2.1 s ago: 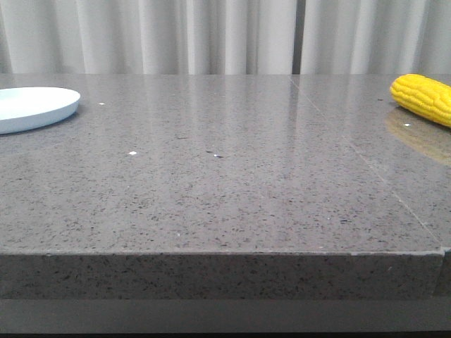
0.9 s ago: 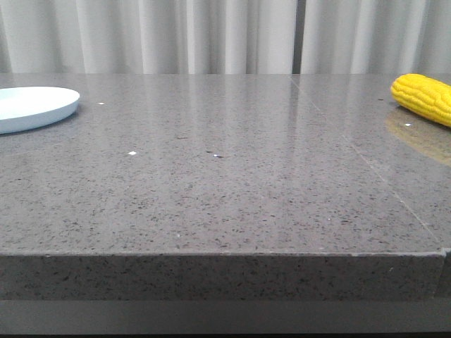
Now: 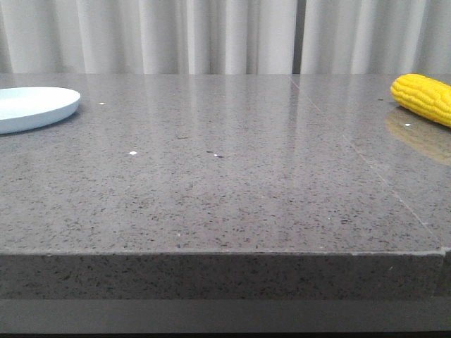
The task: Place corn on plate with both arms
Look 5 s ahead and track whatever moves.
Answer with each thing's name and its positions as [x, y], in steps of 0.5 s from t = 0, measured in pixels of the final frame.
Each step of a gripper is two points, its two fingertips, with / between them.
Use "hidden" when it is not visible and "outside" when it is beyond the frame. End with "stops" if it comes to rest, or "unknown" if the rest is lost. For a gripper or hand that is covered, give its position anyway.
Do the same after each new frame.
pale blue plate: [7, 110] [7, 110] [7, 110] [7, 110] [7, 110] [7, 110] [7, 110] [8, 110] [10, 109] [12, 89] [42, 52]

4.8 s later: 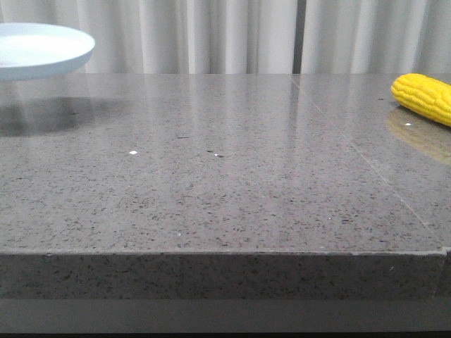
pale blue plate: [11, 51] [100, 54] [172, 100] [215, 129] [217, 134] stops
left gripper: outside [41, 49]/[33, 54] [113, 90]/[106, 94] [157, 103]/[141, 109] [159, 77]/[123, 87] outside outside outside outside outside outside
right gripper: outside outside outside outside outside outside outside outside outside [449, 49]/[450, 44] [424, 85]/[450, 79]

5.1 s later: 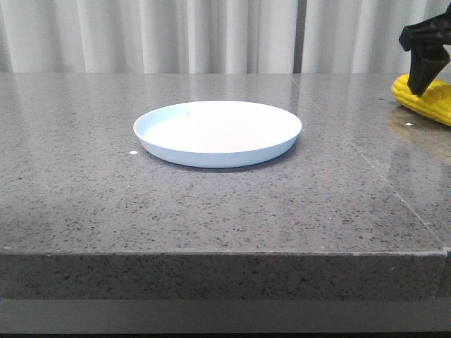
yellow corn cob: [434, 101] [432, 101] [366, 65] [299, 29] [246, 46] [226, 105] [223, 115] stops
right gripper: [416, 96]/[450, 90] [405, 114]/[444, 107] [337, 77]/[378, 69] [269, 40]/[312, 32] [217, 58]/[262, 49] [197, 108]/[246, 100] outside outside outside outside outside

